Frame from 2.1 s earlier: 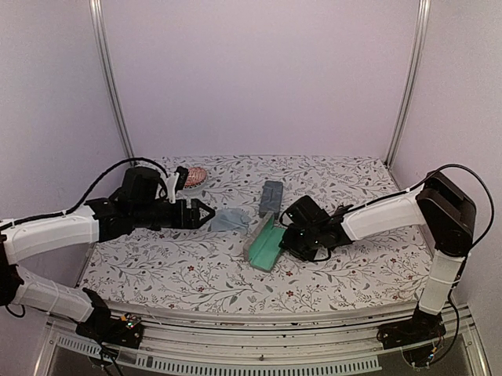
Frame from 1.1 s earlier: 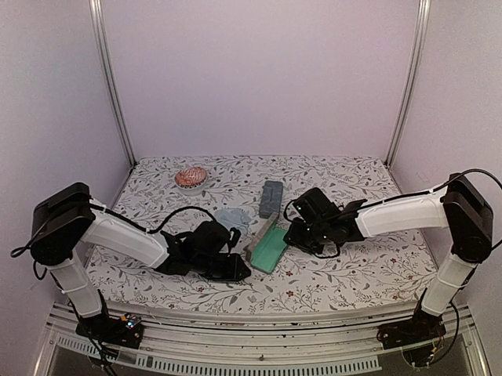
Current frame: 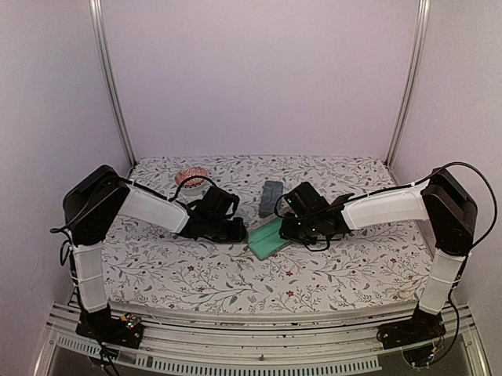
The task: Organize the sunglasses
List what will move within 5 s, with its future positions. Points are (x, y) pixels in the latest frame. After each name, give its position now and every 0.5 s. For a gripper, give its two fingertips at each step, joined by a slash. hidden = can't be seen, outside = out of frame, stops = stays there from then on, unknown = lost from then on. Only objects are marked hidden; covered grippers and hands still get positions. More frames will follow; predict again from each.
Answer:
light blue cleaning cloth: (230, 221) (230, 221) (229, 221) (227, 222) (219, 230) (204, 252) (196, 262) (194, 263) (204, 266) (226, 279) (237, 286)
robot's left gripper: (242, 234)/(246, 234) (213, 211)/(230, 211) (207, 223)/(217, 222) (216, 219)/(216, 219) (198, 242)/(198, 242) (176, 271)/(181, 270) (172, 258)/(184, 255) (177, 256)/(186, 254) (176, 252)/(187, 248) (184, 253)/(197, 249) (198, 265)/(211, 263)
robot's right gripper: (281, 231)/(292, 235) (270, 243)/(281, 245) (257, 258)/(269, 259) (252, 249)/(264, 250) (249, 246)/(261, 247) (223, 250)/(236, 250) (215, 262)/(225, 260) (209, 261)/(215, 259) (225, 263)/(226, 263) (259, 290)/(260, 290) (265, 286)/(279, 284)

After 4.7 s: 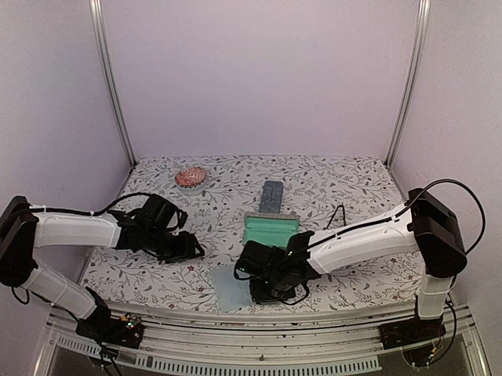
light blue cleaning cloth: (235, 287) (239, 286) (239, 286) (239, 286) (235, 280) (232, 277) (232, 280) (232, 283) stops
robot's left gripper: (190, 257)/(204, 254) (203, 272)/(213, 271) (211, 271)/(219, 270) (215, 270)/(215, 270) (213, 257)/(213, 257) (214, 255)/(214, 255) (214, 266)/(214, 266) (214, 270)/(214, 270) (214, 275)/(214, 275) (213, 281)/(223, 282) (216, 288)/(225, 289)
robot's right gripper: (259, 298)/(268, 298) (255, 266)/(268, 264) (249, 262)/(257, 260) (250, 259)/(253, 259) (251, 256)/(251, 256) (252, 255)/(253, 255) (255, 263)/(255, 263) (253, 269)/(253, 268) (253, 274)/(254, 274) (250, 277)/(255, 276) (252, 276)/(259, 274)

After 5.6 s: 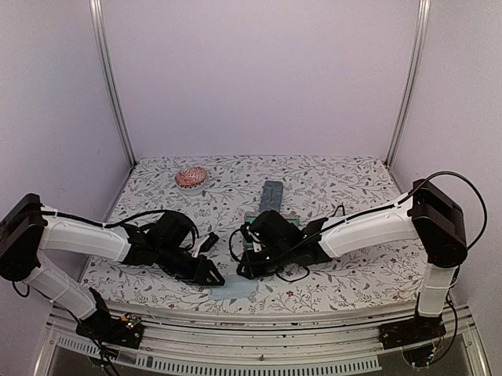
light blue cleaning cloth: (233, 287) (232, 286) (232, 286) (232, 287) (234, 287) (237, 286) (241, 286) (243, 285) (263, 243) (270, 235) (269, 236)
robot's left gripper: (217, 283)/(224, 283) (211, 290)/(217, 290) (197, 279)/(211, 278) (206, 289)/(214, 288) (211, 289)/(213, 288) (199, 283)/(210, 282) (213, 286)/(224, 284) (224, 285)/(224, 285) (246, 235)/(246, 235) (256, 231)/(256, 231) (253, 232)/(255, 232)
robot's right gripper: (238, 272)/(244, 271) (251, 286)/(257, 286) (252, 280)/(265, 279) (250, 286)/(257, 285) (252, 286)/(253, 286) (258, 285)/(259, 285) (261, 284)/(262, 284) (261, 284)/(262, 284) (273, 245)/(274, 245) (289, 229)/(289, 229) (287, 234)/(288, 234)

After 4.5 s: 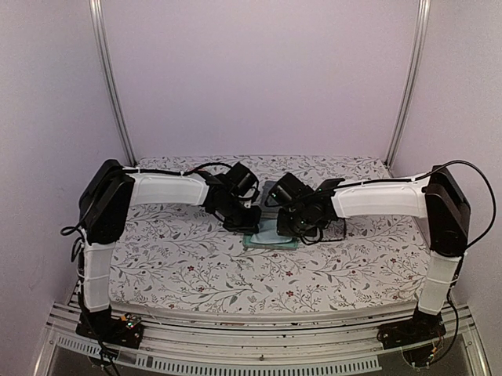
black sunglasses: (333, 225) (333, 225) (333, 225) (333, 225) (333, 225) (333, 225) (333, 225) (333, 225) (333, 225) (328, 209) (321, 187)
robot's left gripper: (256, 231)/(256, 231) (253, 232)/(255, 232) (250, 235)/(254, 235) (252, 231)/(257, 231) (257, 233)/(261, 233) (254, 237)/(259, 237) (249, 229)/(261, 228) (226, 208)/(239, 207) (219, 209)/(232, 208) (213, 209)/(227, 207) (213, 196)/(227, 194)
robot's right gripper: (289, 229)/(290, 229) (287, 234)/(288, 234) (289, 239)/(289, 239) (285, 230)/(294, 231) (277, 235)/(284, 236) (279, 238)/(290, 239) (283, 215)/(299, 217) (335, 201)/(349, 205) (340, 217)/(350, 218) (343, 222)/(345, 222) (347, 193)/(349, 193)

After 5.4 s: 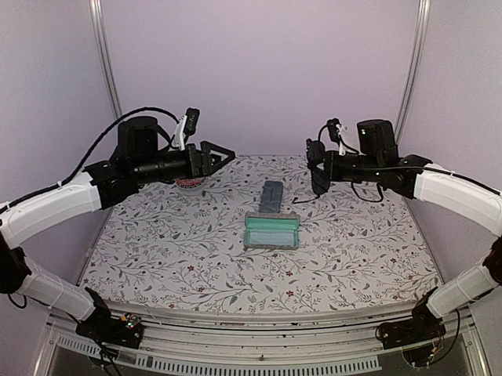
black sunglasses: (316, 172) (274, 177) (263, 173) (261, 172) (260, 173) (259, 174) (256, 174) (248, 166) (240, 154) (239, 161) (241, 167)
robot's left gripper: (220, 159)/(233, 155) (233, 149)/(237, 147) (239, 150)/(240, 150) (243, 157)/(243, 158) (244, 160)/(244, 161) (243, 157)/(243, 158) (242, 156)/(242, 156) (226, 141)/(226, 141) (221, 136)/(221, 136) (224, 150)/(224, 150) (226, 154)/(226, 154)
robot's right gripper: (309, 166)/(311, 166) (258, 170)/(258, 169) (246, 166)/(246, 166) (244, 164)/(244, 164) (242, 166)/(242, 165) (242, 169)/(242, 169) (242, 173)/(243, 170) (283, 178)/(287, 175) (255, 208)/(257, 204) (231, 170)/(234, 168) (247, 142)/(254, 143)

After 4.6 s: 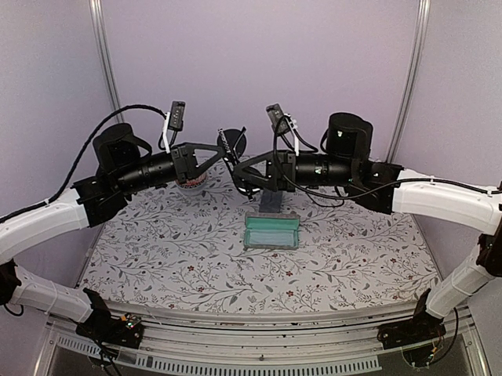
black sunglasses: (238, 162) (242, 168) (242, 171) (242, 171) (242, 171) (252, 194) (262, 209) (267, 216) (268, 223) stops
robot's left gripper: (225, 150)/(225, 150) (227, 154)/(227, 154) (227, 158)/(228, 158) (229, 171)/(230, 172) (234, 171)/(234, 171) (245, 183)/(246, 183) (258, 207)/(258, 207) (262, 218)/(263, 218) (265, 221)/(265, 221) (273, 222)/(273, 223) (268, 223)/(269, 224)
robot's right gripper: (235, 170)/(238, 168) (245, 144)/(253, 144) (245, 149)/(246, 149) (246, 147)/(246, 147) (242, 149)/(246, 149) (276, 180)/(287, 183) (288, 262)/(297, 265) (288, 249)/(293, 252) (294, 234)/(299, 237) (301, 241)/(306, 244) (294, 248)/(299, 250)

